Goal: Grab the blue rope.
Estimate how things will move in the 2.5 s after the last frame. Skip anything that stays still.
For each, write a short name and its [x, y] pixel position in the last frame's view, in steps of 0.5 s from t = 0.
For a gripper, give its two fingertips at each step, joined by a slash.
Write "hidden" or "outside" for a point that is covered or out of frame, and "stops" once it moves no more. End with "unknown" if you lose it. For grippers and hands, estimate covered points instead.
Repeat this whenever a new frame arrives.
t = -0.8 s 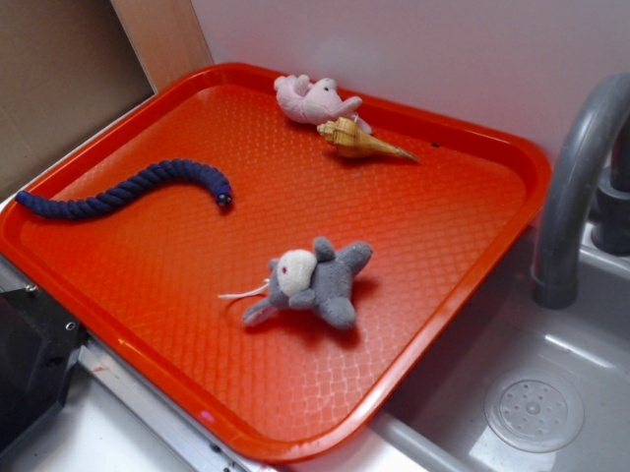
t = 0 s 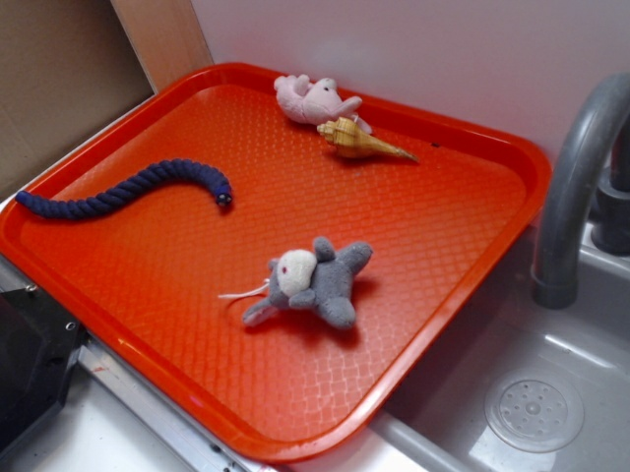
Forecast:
robot's right gripper: outside [23, 24]/[31, 59] [82, 55]/[97, 86] [120, 111]/[134, 142] [144, 156]/[157, 190] [151, 176]/[161, 203]

